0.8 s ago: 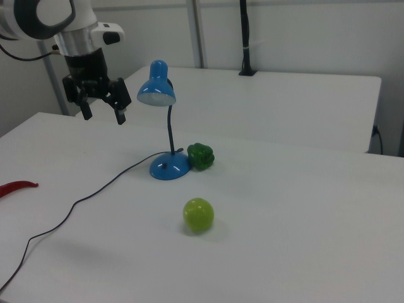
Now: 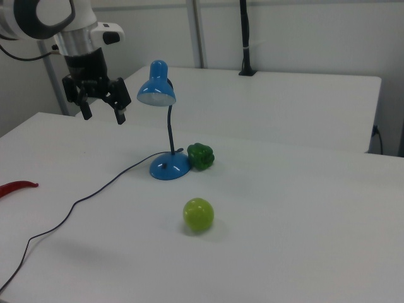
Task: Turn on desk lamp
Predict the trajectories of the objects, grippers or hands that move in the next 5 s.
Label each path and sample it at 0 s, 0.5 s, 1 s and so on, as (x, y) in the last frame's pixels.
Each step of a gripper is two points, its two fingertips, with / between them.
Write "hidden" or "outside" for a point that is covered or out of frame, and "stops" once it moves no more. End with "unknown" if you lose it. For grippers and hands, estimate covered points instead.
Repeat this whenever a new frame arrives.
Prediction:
gripper: (130, 123)/(100, 120) (127, 126)/(105, 123) (119, 128)/(114, 127) (114, 132)/(114, 132) (123, 141)/(122, 141) (141, 146)/(140, 146) (153, 153)/(153, 153) (160, 158)/(160, 158) (166, 158)/(166, 158) (169, 156)/(169, 156) (173, 160)/(173, 160)

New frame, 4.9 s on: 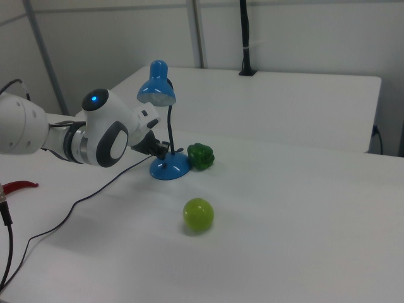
gripper: (173, 158)/(172, 158) (174, 163)/(174, 163) (175, 164)/(175, 163) (176, 165)/(176, 165) (177, 164)/(177, 164) (177, 164)/(177, 164) (174, 161)/(174, 161) (174, 162)/(174, 162) (174, 160)/(174, 160) (164, 160)/(164, 160) (142, 165)/(139, 165)

